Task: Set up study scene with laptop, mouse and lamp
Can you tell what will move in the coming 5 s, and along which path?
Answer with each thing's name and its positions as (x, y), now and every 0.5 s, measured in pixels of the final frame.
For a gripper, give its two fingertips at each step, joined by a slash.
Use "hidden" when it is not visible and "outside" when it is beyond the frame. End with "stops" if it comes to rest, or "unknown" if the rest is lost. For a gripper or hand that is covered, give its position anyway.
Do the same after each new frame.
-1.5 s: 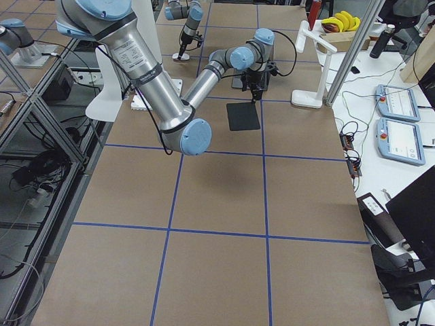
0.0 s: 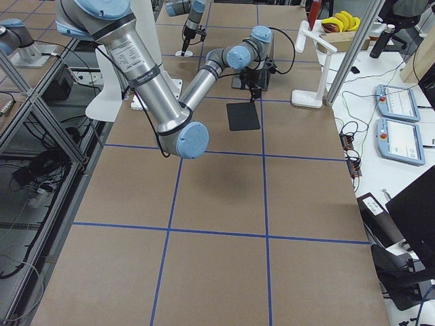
white computer mouse: (184, 54) hidden hidden hidden hidden hidden (246, 100) (247, 100) stops
robot's left gripper: (183, 52)/(182, 56) (197, 53)/(196, 56) (213, 61)/(213, 64) (222, 68)/(222, 71) (230, 80)/(230, 84) (239, 92)/(240, 96) (244, 96)/(244, 101) (245, 97)/(246, 102) (245, 97)/(246, 103) (245, 97)/(246, 103) (246, 93)/(247, 100)
robot's right gripper: (242, 90)/(251, 102) (244, 93)/(253, 105) (246, 97)/(254, 110) (246, 100)/(254, 112) (246, 99)/(254, 112) (247, 100)/(255, 113) stops

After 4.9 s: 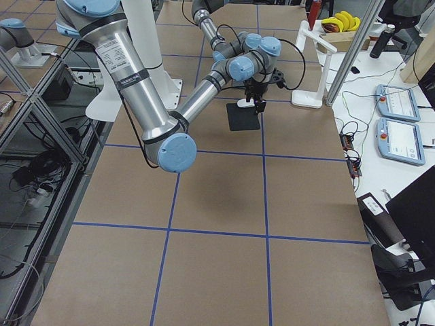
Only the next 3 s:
robot's left gripper: (246, 95)/(247, 102) (243, 78)/(244, 86) (239, 55)/(239, 62) (242, 36)/(240, 43) (246, 14)/(243, 20) (241, 2)/(239, 7) (238, 1)/(236, 6)
robot's right gripper: (248, 101)/(255, 114) (260, 104)/(268, 118) (272, 128)/(277, 143) (272, 163)/(275, 183) (265, 180)/(266, 203) stops

